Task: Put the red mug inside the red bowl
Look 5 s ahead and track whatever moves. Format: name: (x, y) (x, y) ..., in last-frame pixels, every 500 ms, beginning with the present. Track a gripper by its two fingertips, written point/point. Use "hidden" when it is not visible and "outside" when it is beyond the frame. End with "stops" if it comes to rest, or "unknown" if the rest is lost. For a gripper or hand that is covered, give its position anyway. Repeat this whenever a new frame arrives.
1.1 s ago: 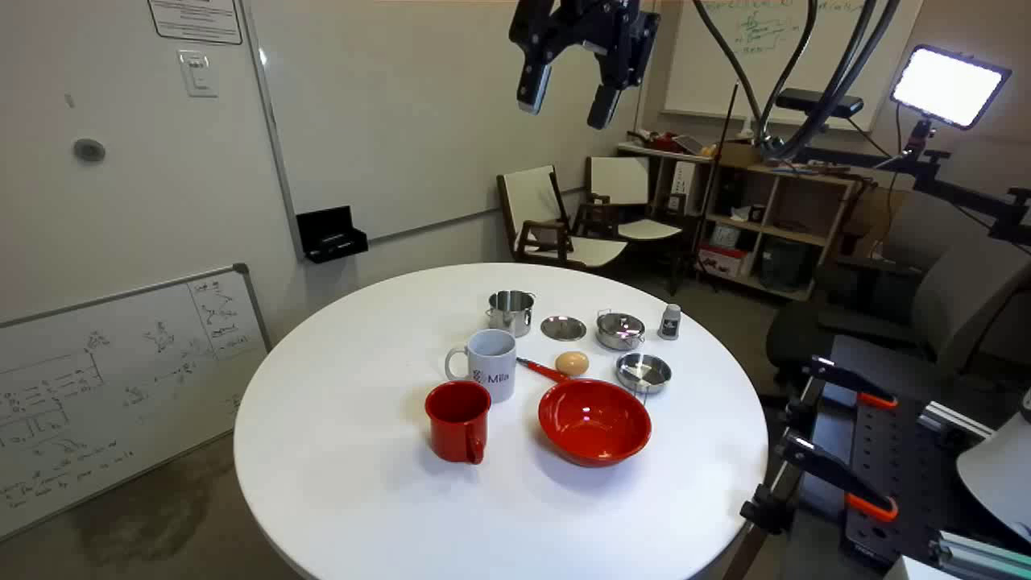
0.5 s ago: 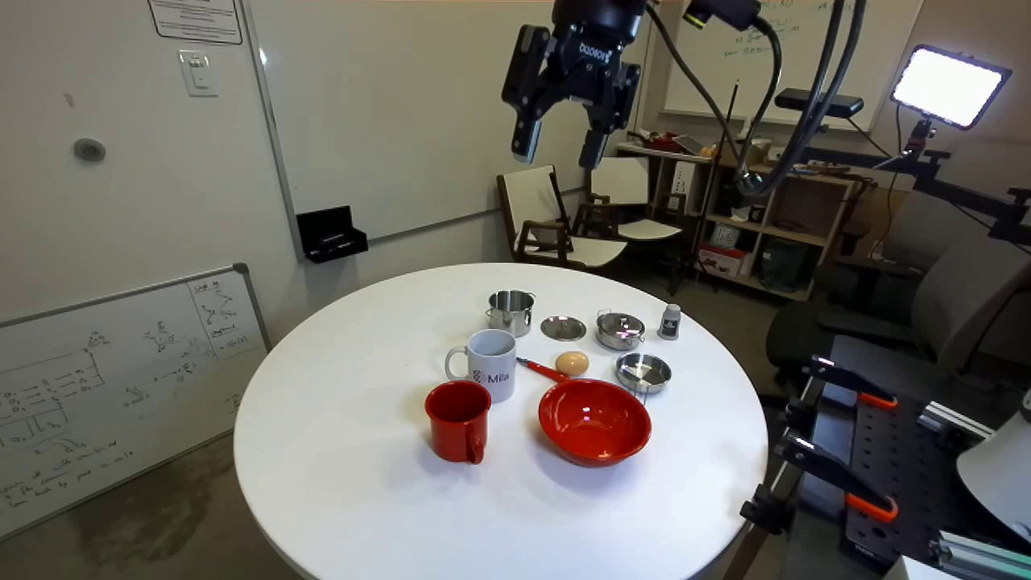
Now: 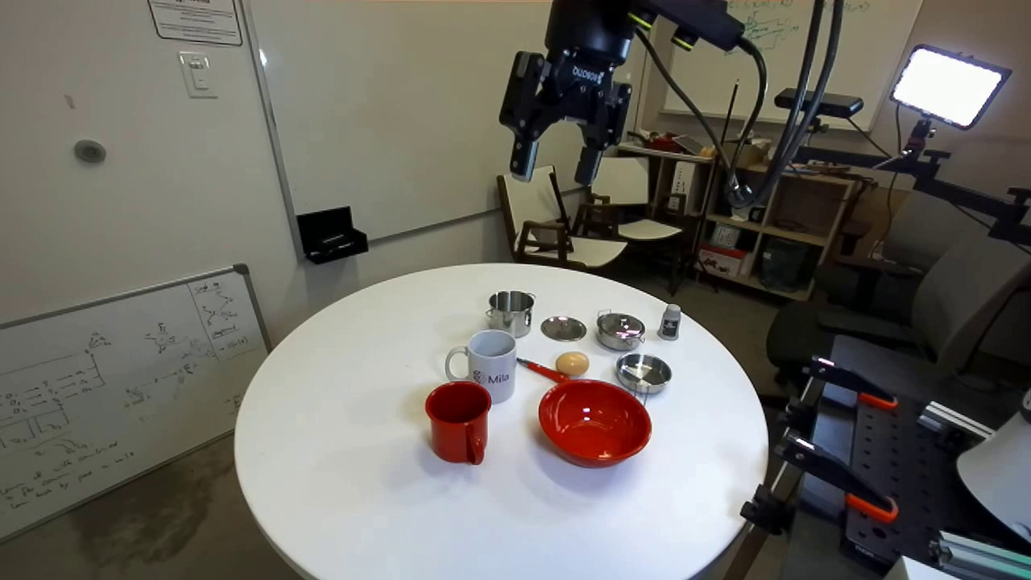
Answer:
red mug: (457, 422) (457, 422) (457, 422) (457, 422) (457, 422) (457, 422) (456, 420) (452, 410) (460, 367) (508, 357) (567, 364)
black robot gripper: (520, 177)/(583, 184) (508, 251)/(574, 244) (474, 317)/(540, 311) (450, 363)/(518, 352) (449, 399)/(517, 384) (458, 412)/(516, 397) (471, 410)/(502, 402) (481, 399)/(487, 397) (490, 360)/(497, 358) (540, 353)/(547, 352) (599, 363)/(606, 363)

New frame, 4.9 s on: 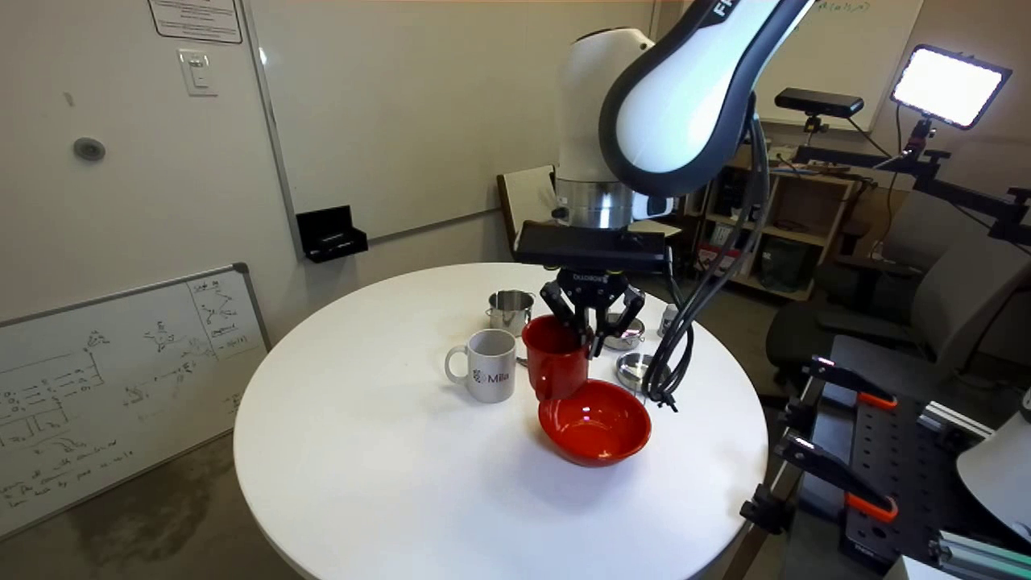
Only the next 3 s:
red mug: (554, 358) (587, 374) (596, 384) (595, 399) (593, 411) (589, 418) (588, 420)
black robot gripper: (588, 356)/(594, 356) (617, 375)/(623, 375) (624, 387)/(631, 388) (622, 403)/(628, 405) (617, 417)/(626, 420) (606, 422)/(624, 430) (590, 412)/(637, 430)

